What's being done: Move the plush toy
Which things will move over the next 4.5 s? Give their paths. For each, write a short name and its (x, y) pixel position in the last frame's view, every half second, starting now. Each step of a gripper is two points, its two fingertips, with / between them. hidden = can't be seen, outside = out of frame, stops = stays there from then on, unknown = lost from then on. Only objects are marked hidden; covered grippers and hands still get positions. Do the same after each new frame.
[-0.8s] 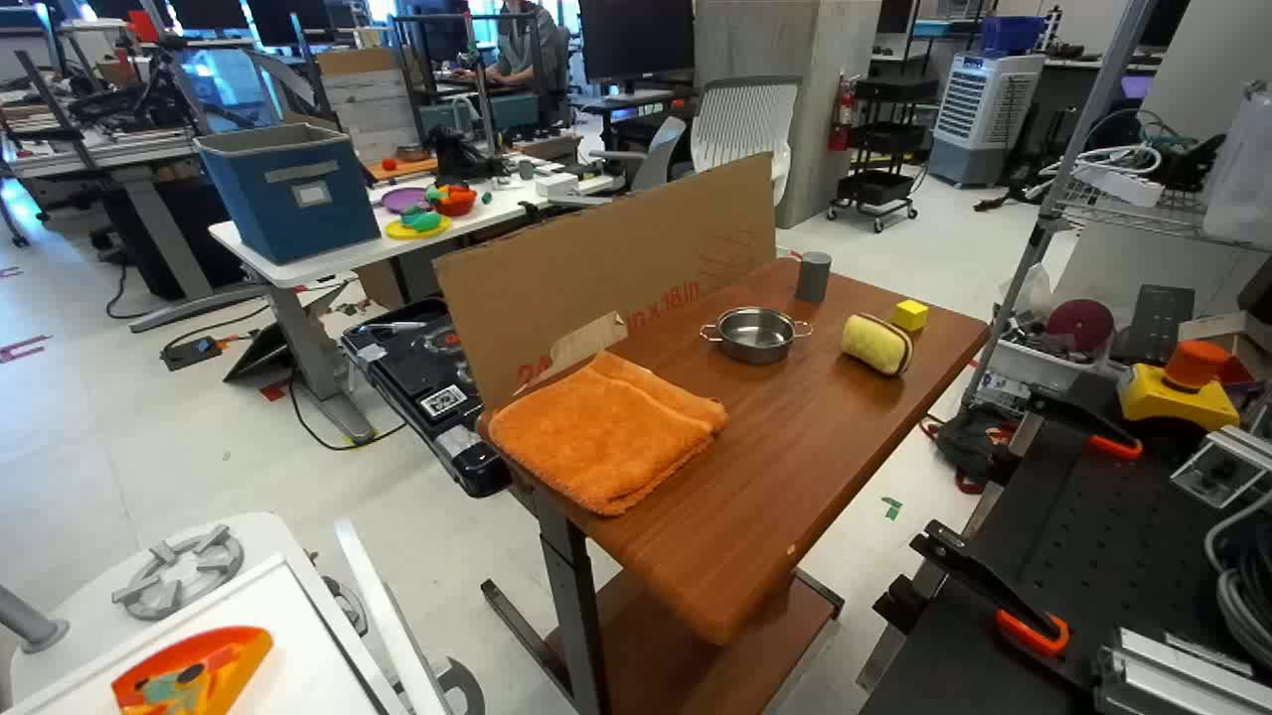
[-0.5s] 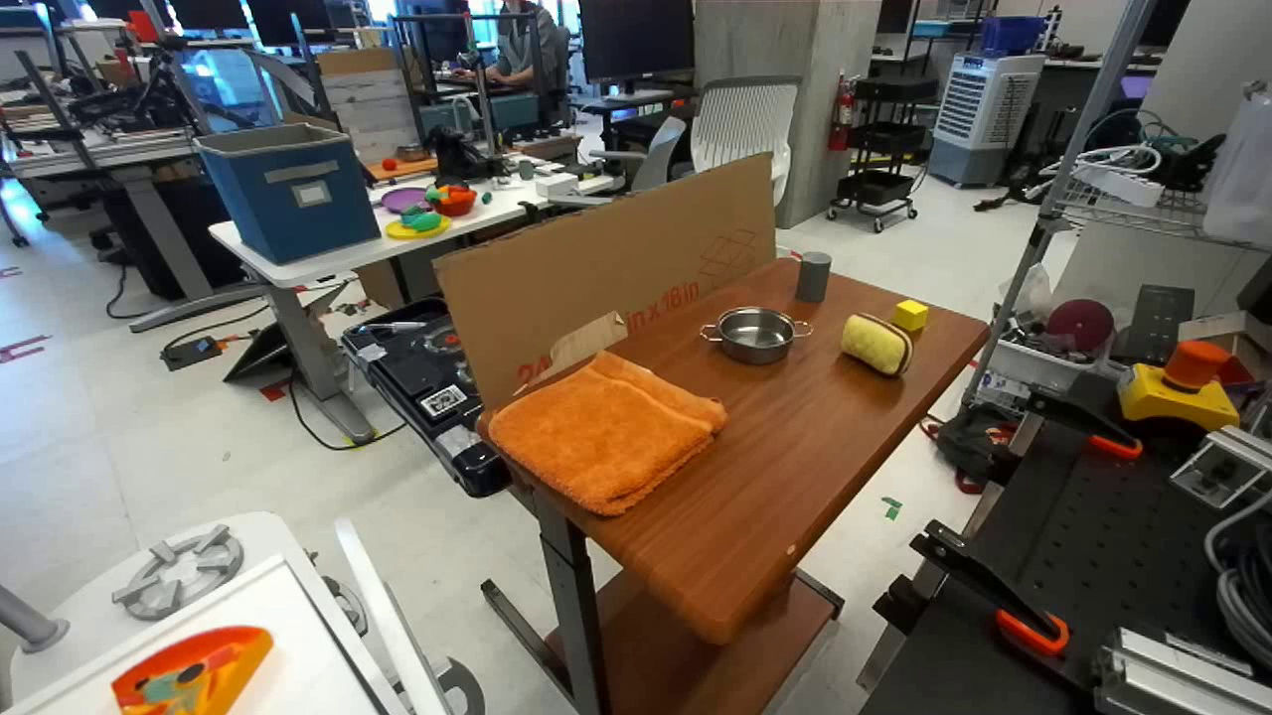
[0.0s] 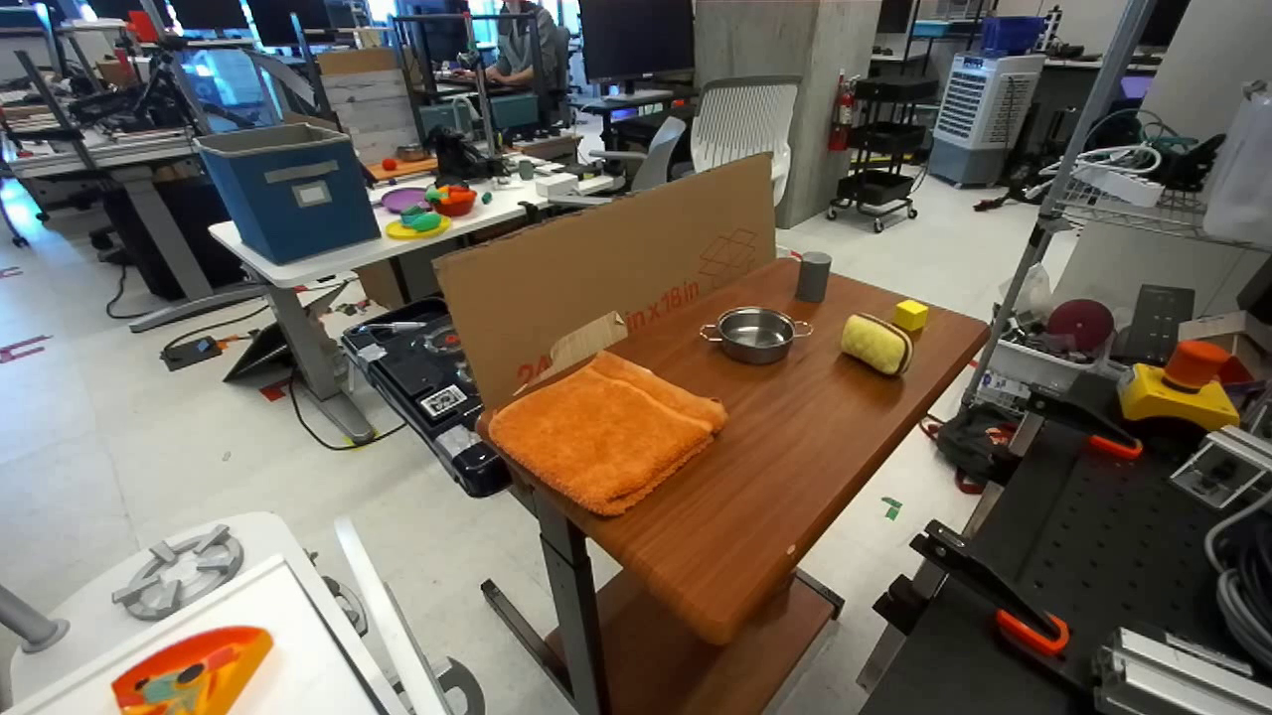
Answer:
yellow plush toy: (877, 344) (877, 344) (877, 344) (877, 344) (877, 344) (877, 343) (877, 342) (855, 322) (809, 309) (825, 371)
robot gripper: outside outside outside (932, 249)/(977, 224) (907, 306)/(954, 278) (882, 331)/(928, 304) (875, 347)/(908, 323) (849, 340)/(873, 316) (803, 332)/(829, 303) (820, 392)/(845, 360)

